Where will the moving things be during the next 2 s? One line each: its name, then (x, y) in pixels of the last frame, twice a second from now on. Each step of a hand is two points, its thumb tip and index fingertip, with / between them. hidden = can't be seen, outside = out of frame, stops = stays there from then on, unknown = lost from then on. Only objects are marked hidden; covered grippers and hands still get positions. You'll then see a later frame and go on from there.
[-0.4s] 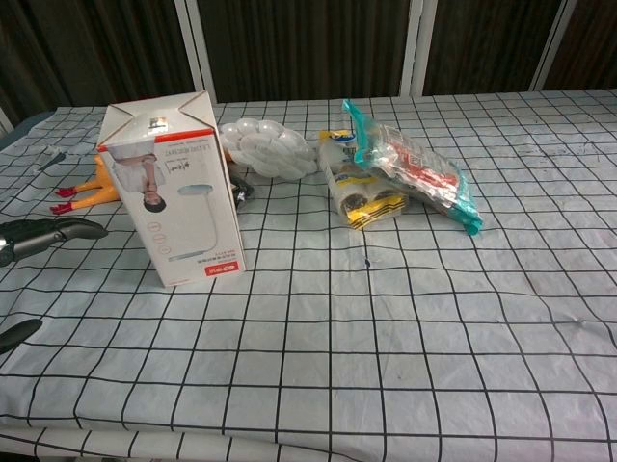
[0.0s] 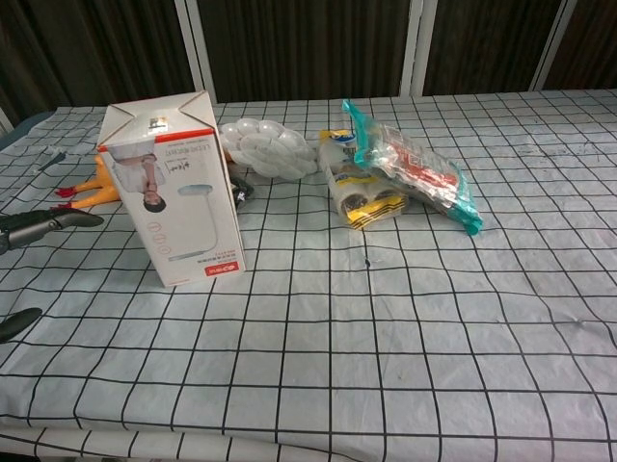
black five-fingered robot hand: (40, 311)/(102, 220) (47, 280)/(101, 207) (80, 307)/(137, 235) (74, 318)/(132, 236) outside

